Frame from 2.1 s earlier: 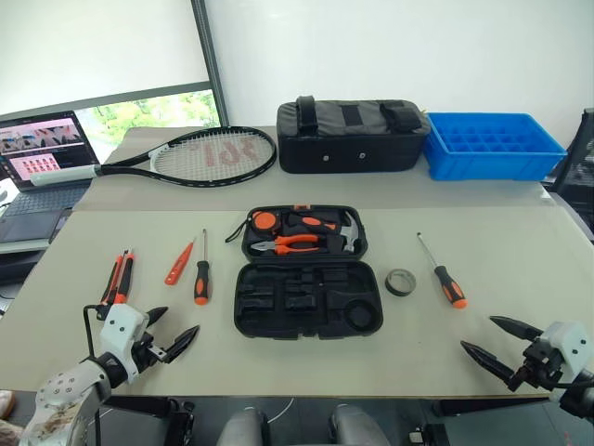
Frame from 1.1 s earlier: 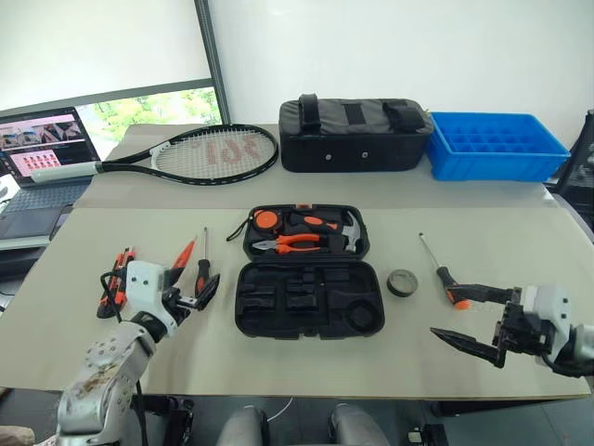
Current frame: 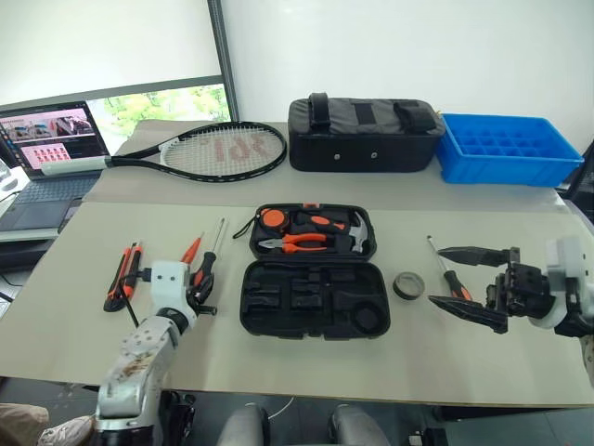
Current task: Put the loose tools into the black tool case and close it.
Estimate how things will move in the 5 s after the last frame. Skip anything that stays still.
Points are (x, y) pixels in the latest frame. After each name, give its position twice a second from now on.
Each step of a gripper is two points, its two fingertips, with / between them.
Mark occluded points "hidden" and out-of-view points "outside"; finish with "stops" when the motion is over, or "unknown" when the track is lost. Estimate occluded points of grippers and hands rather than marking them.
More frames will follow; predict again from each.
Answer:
black and orange screwdriver: (206, 264) (259, 250) (295, 265) (300, 270) (297, 269) (297, 270) (298, 271) (297, 269) (296, 266) (293, 266) (291, 265)
black and orange flathead screwdriver: (456, 282) (456, 282) (456, 282) (456, 282) (456, 282) (456, 282) (456, 282) (455, 282) (454, 280) (438, 269) (373, 238)
left gripper: (198, 273)/(213, 274) (246, 252)/(253, 261) (279, 261)/(279, 274) (285, 260)/(284, 278) (291, 256)/(289, 281) (314, 248)/(312, 260) (316, 270)/(313, 274) (310, 250)/(308, 270) (298, 231)/(298, 268) (272, 234)/(274, 281) (236, 247)/(250, 290)
right gripper: (437, 252)/(428, 296) (449, 257)/(440, 301) (459, 262)/(449, 306) (467, 266)/(455, 310) (467, 269)/(456, 313) (466, 269)/(454, 312) (464, 269)/(449, 312) (471, 274)/(446, 301) (478, 280)/(446, 290) (454, 274)/(437, 281) (389, 238)/(379, 252)

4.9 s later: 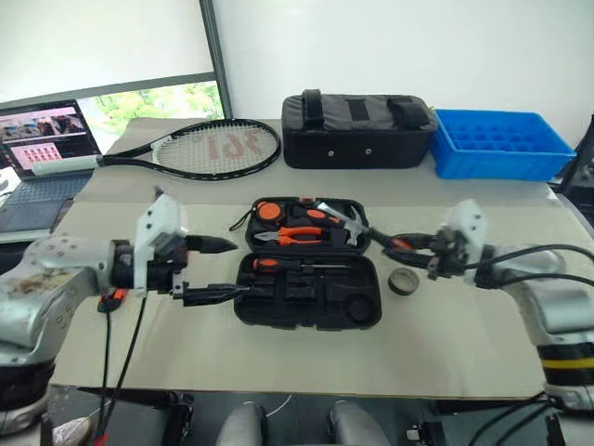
black and orange flathead screwdriver: (376, 235) (361, 250) (346, 266) (334, 278) (335, 280) (337, 280) (338, 280) stops
orange voltage tester pen: hidden hidden hidden (181, 256) (181, 256) (183, 255) (184, 254) (187, 253) (223, 265) (259, 276) (280, 283)
left gripper: (238, 246)/(251, 289) (230, 252)/(245, 296) (222, 258)/(238, 302) (213, 262)/(231, 306) (211, 269)/(228, 312) (198, 263)/(218, 292) (186, 257)/(207, 272) (180, 252)/(195, 255) (215, 262)/(223, 268) (249, 272)/(252, 281) (272, 276)/(271, 288)
right gripper: (394, 237)/(382, 251) (369, 240)/(364, 258) (345, 243)/(346, 264) (324, 254)/(327, 269) (323, 270)/(325, 275) (351, 259)/(348, 277) (379, 247)/(372, 280) (408, 236)/(398, 278) (417, 247)/(409, 290) (425, 257)/(420, 302) (431, 264)/(428, 309)

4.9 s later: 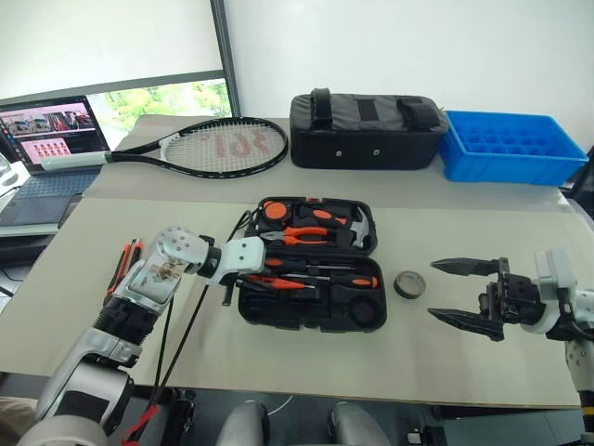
orange and black utility knife: (124, 273) (124, 273) (124, 273) (125, 273) (126, 274) (125, 276) (122, 277) (122, 277) (123, 276) (150, 252) (264, 276)
left gripper: (270, 278)/(269, 289) (281, 269)/(280, 282) (292, 261)/(291, 275) (295, 269)/(294, 276) (288, 278)/(286, 283) (286, 277)/(283, 281) (192, 218)/(220, 235) (129, 232)/(164, 240) (114, 274)/(143, 273) (141, 255)/(164, 260) (251, 269)/(253, 290)
right gripper: (431, 264)/(428, 309) (431, 264)/(428, 309) (431, 264)/(428, 309) (431, 264)/(428, 309) (431, 264)/(429, 309) (432, 265)/(429, 309) (423, 256)/(422, 300) (419, 243)/(419, 286) (415, 236)/(415, 278) (417, 235)/(419, 277) (424, 251)/(426, 294)

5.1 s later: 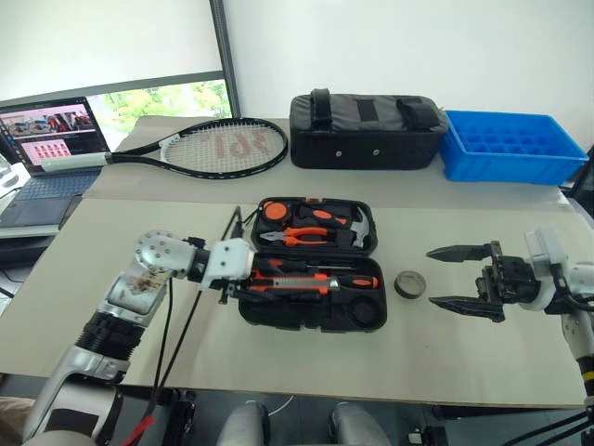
orange and black utility knife: (291, 283) (296, 300) (297, 307) stops
roll of black tape: (410, 284) (410, 284) (410, 284) (410, 284) (410, 284) (410, 284) (412, 285) (406, 286) (379, 282) (368, 311) (365, 310)
left gripper: (277, 274)/(274, 298) (293, 272)/(289, 299) (306, 260)/(303, 291) (316, 284)/(311, 296) (314, 298)/(310, 303) (316, 290)/(313, 296) (299, 255)/(295, 295) (296, 251)/(287, 304) (292, 257)/(281, 311) (292, 257)/(281, 311) (278, 229)/(281, 271)
right gripper: (426, 255)/(428, 298) (433, 264)/(436, 310) (438, 268)/(439, 315) (440, 269)/(440, 316) (434, 269)/(434, 316) (419, 265)/(418, 310) (406, 271)/(405, 308) (405, 289)/(402, 297) (381, 286)/(378, 297) (361, 303)/(367, 331) (372, 243)/(365, 278)

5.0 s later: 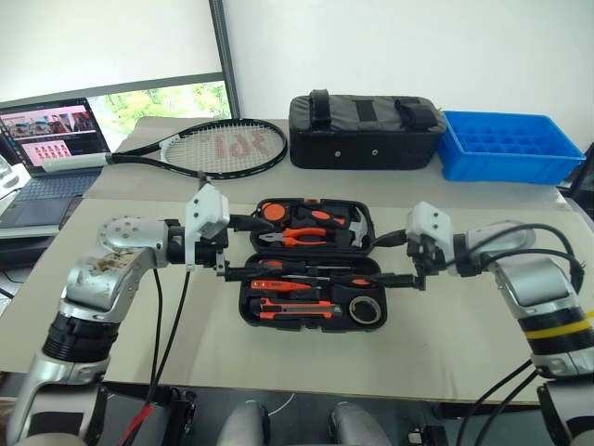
black tool case: (313, 266) (312, 266) (313, 268) (316, 266) (316, 253) (312, 239) (320, 273) (316, 271) (310, 243) stops
black and orange screwdriver: (295, 267) (295, 267) (294, 270) (296, 272) (298, 263) (295, 251) hidden hidden hidden hidden hidden
black and orange flathead screwdriver: (342, 281) (341, 281) (340, 281) (343, 279) (344, 271) (339, 263) hidden hidden hidden hidden hidden
orange voltage tester pen: (281, 286) (281, 286) (281, 290) (284, 293) (286, 283) (280, 269) hidden hidden hidden hidden hidden
orange and black utility knife: (296, 309) (295, 310) (296, 314) (303, 315) (304, 304) (295, 291) hidden hidden hidden hidden hidden
roll of black tape: (365, 310) (364, 311) (366, 312) (373, 307) (373, 297) (361, 290) hidden hidden hidden hidden hidden
left gripper: (278, 229)/(281, 271) (247, 217)/(260, 232) (251, 227)/(254, 231) (251, 226)/(252, 231) (246, 218)/(247, 224) (242, 205)/(244, 213) (244, 254)/(245, 278) (263, 208)/(277, 242) (278, 238)/(286, 273) (291, 240)/(303, 258) (299, 226)/(309, 252)
right gripper: (372, 243)/(365, 278) (376, 228)/(364, 239) (370, 229)/(368, 234) (370, 224)/(368, 230) (374, 218)/(372, 224) (381, 216)/(380, 223) (402, 255)/(394, 280) (377, 331)/(379, 361) (391, 215)/(376, 235) (362, 273)/(347, 290) (347, 271)/(329, 284)

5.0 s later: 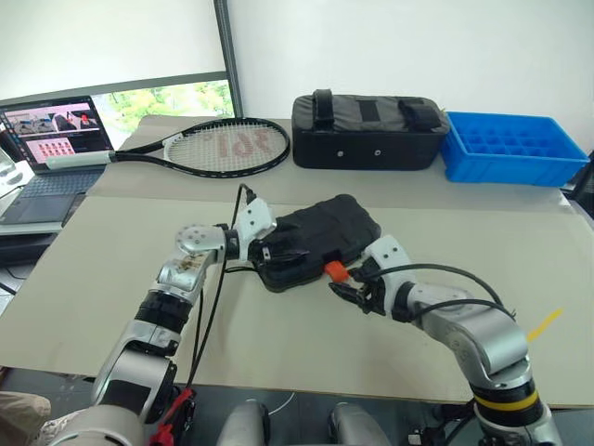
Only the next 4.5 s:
black tool case: (313, 242) (311, 242) (309, 241) (306, 241) (306, 241) (306, 241) (306, 241) (303, 240) stops
right gripper: (347, 271)/(329, 284) (343, 265)/(325, 275) (341, 263)/(323, 270) (340, 261)/(323, 268) (345, 260)/(331, 270) (340, 263)/(329, 270) (334, 266)/(327, 270) (329, 266)/(324, 269) (328, 260)/(321, 265) (326, 254)/(318, 258)

